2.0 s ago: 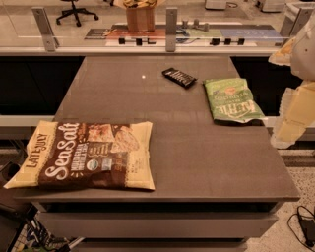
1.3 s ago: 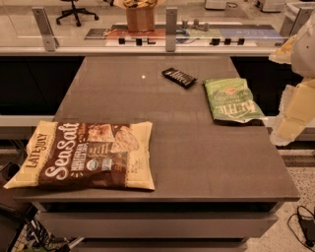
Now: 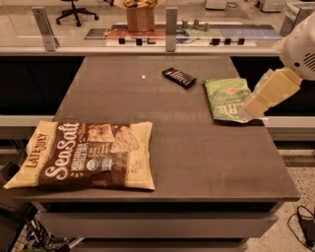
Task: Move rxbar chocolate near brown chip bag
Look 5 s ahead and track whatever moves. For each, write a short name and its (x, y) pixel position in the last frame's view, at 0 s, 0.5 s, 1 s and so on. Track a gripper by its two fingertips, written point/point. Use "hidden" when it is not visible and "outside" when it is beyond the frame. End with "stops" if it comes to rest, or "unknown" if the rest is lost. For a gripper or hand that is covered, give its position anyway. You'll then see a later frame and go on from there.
robot gripper: (243, 115)/(275, 47) (225, 109)/(263, 51) (217, 109)/(257, 63) (210, 103)/(248, 61) (203, 98)/(239, 59) (201, 97)/(236, 59) (195, 94)/(229, 57) (186, 93)/(219, 58) (177, 89)/(209, 59) (171, 87)/(202, 60) (169, 88)/(200, 63)

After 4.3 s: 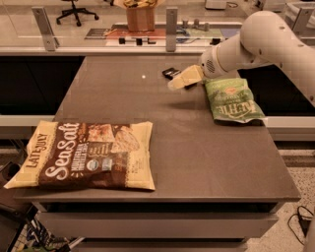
robot gripper: (171, 86)/(202, 59) (170, 88)/(200, 62) (168, 89)/(198, 66) (167, 90)/(196, 68) (167, 87)/(193, 68) (168, 85)/(191, 70) (178, 81)/(186, 73) stops

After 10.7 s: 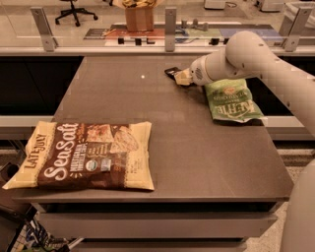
black rxbar chocolate bar: (181, 77) (179, 77) (174, 75) (173, 69) (179, 60) (187, 52) (195, 51) (205, 56) (214, 61) (221, 74) (224, 93)
robot gripper: (178, 81)/(186, 73) (176, 81)/(184, 72) (170, 79)/(178, 70) (171, 73)/(178, 63) (176, 64)/(184, 54) (185, 56)/(191, 47) (194, 54)/(200, 44) (204, 60)/(210, 49) (215, 65)/(220, 54) (221, 79)/(226, 67) (224, 96)/(227, 84)

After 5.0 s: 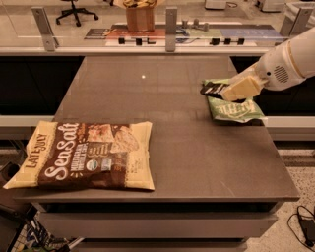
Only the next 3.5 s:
black rxbar chocolate bar: (224, 93) (218, 111) (209, 130) (205, 134) (201, 139) (197, 146) (196, 157) (204, 166)
robot gripper: (224, 96)/(227, 84) (219, 117)/(222, 101) (210, 137)/(217, 119) (206, 141)/(212, 123) (201, 145)/(208, 127) (197, 149)/(205, 130) (193, 153)/(203, 132) (192, 165)/(211, 121)

